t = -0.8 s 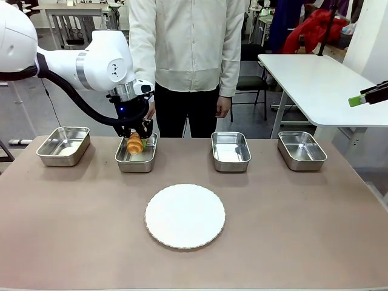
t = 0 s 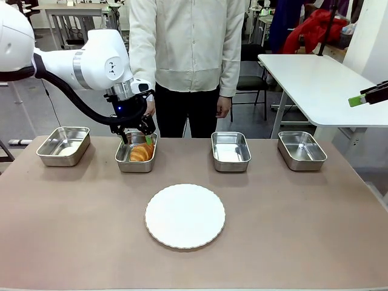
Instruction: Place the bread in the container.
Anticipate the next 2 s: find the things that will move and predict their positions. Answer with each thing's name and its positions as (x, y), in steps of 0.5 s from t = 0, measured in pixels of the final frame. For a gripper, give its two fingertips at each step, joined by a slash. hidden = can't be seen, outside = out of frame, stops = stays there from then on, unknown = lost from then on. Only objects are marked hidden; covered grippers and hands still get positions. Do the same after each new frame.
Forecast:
robot's left gripper: (146, 153)/(126, 152) (147, 153)/(127, 152) (147, 144)/(126, 144) (123, 143)/(100, 145) (112, 168)/(89, 167)

